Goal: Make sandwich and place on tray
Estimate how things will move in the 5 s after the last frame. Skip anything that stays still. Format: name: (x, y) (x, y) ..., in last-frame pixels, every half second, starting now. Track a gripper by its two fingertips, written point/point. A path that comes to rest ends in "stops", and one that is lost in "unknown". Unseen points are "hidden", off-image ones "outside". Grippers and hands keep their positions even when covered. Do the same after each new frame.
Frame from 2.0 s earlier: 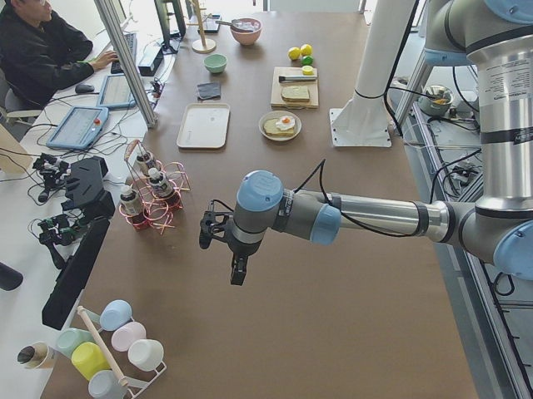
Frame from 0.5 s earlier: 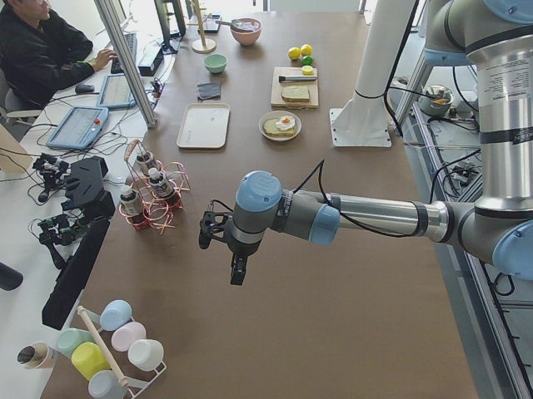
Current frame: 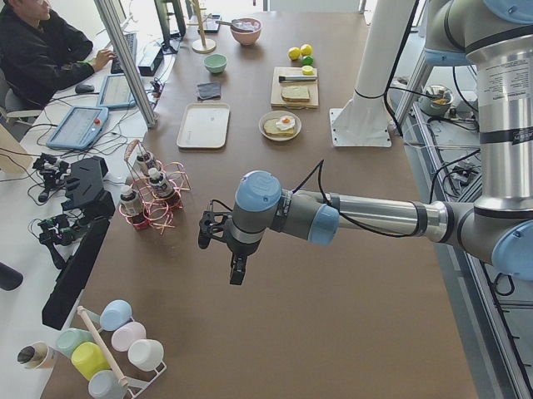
robot's left gripper: (234, 280)/(237, 250) (233, 280)/(237, 250) (231, 278)/(235, 248) (230, 277)/(235, 247) (230, 275)/(235, 246) (230, 275)/(235, 246) (230, 274)/(235, 245) (230, 260)/(237, 231) (231, 233)/(240, 207) (234, 205)/(239, 179) (232, 195)/(236, 171)
robot's right gripper: (255, 8)/(256, 2) (255, 8)/(256, 1) (255, 8)/(256, 2) (255, 8)/(255, 2) (255, 8)/(255, 2) (255, 9)/(256, 2) (255, 8)/(256, 2) (255, 8)/(255, 2) (254, 13)/(252, 7) (253, 23)/(249, 19) (253, 39)/(251, 36)

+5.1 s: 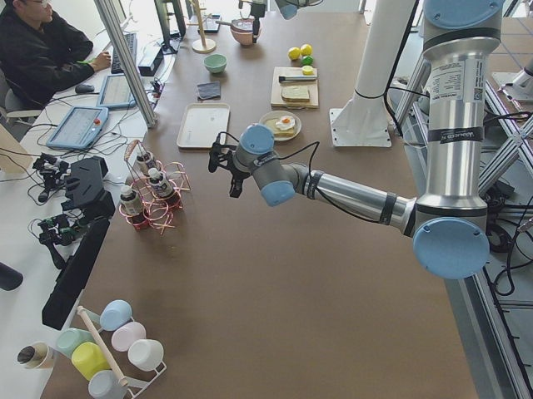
plain bread slice: (295, 93) (295, 93) (295, 93) (295, 93) (295, 93) (294, 93) (292, 92) (289, 91) (287, 91) (287, 97) (286, 104)
robot's right gripper: (254, 44)/(253, 41) (265, 64)/(265, 61) (279, 79)/(279, 75) (292, 85)/(291, 80) (296, 88)/(295, 83) (296, 91)/(296, 86) (296, 93)/(295, 89) (293, 91)/(292, 90) (286, 81)/(286, 81) (281, 80)/(281, 80) (286, 98)/(286, 98)

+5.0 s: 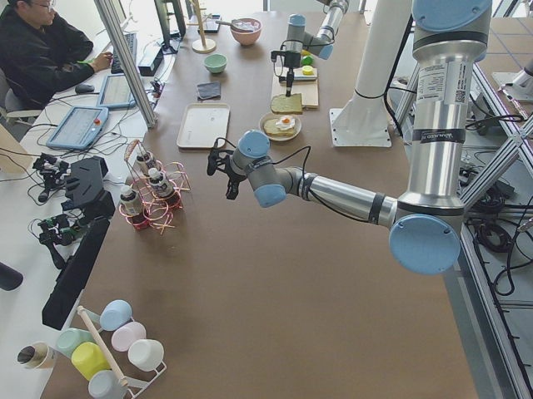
plain bread slice: (286, 104) (284, 111) (282, 117) (281, 120) stops
robot's left gripper: (228, 195)/(231, 173) (227, 197)/(231, 175) (227, 197)/(230, 175) (227, 197)/(230, 175) (227, 195)/(230, 173) (233, 175)/(234, 154) (249, 154)/(249, 134) (268, 145)/(268, 129) (275, 143)/(275, 131) (278, 144)/(278, 135) (278, 144)/(278, 139)
robot's right gripper: (286, 98)/(286, 98) (286, 110)/(286, 110) (281, 114)/(281, 114) (280, 117)/(280, 117) (277, 110)/(278, 110) (264, 93)/(266, 94) (250, 74)/(253, 74) (250, 67)/(252, 65) stops

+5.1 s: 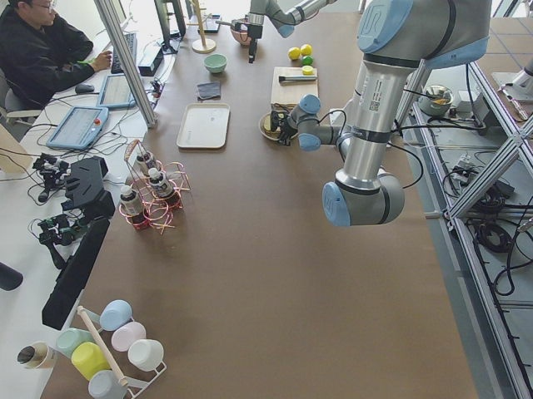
plain bread slice: (280, 123) (279, 121) (278, 119) (277, 116) (255, 114) (231, 111) (213, 110) (208, 115) (204, 120) stops
round white plate: (280, 126) (279, 124) (278, 122) (277, 120) (255, 117) (232, 114) (214, 113) (209, 118) (205, 122) stops
bread slice with fried egg: (280, 126) (279, 124) (278, 123) (277, 121) (255, 118) (231, 115) (213, 114) (209, 119) (205, 123) stops
robot's left gripper: (278, 143)/(278, 140) (278, 142)/(278, 141) (278, 139)/(278, 138) (275, 134)/(275, 134) (263, 128)/(262, 127) (243, 126)/(243, 126) (221, 129)/(221, 129) (214, 133)/(213, 133) (213, 136)/(212, 135) (212, 139)/(208, 131) (211, 138)/(206, 125)

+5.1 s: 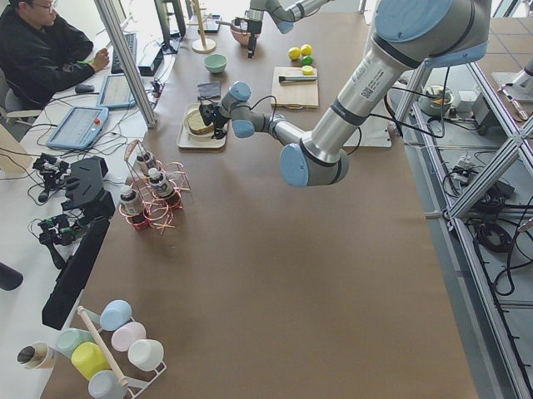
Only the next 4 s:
robot's left gripper: (213, 139)/(207, 123) (212, 146)/(208, 129) (202, 170)/(203, 154) (187, 222)/(194, 200) (201, 248)/(206, 220) (225, 277)/(227, 247) (231, 285)/(233, 254) stops
robot's right gripper: (249, 59)/(251, 57) (243, 46)/(245, 42) (243, 25)/(242, 16) (249, 5)/outside (257, 2)/outside (259, 4)/outside (258, 4)/outside (255, 2)/outside (251, 1)/outside

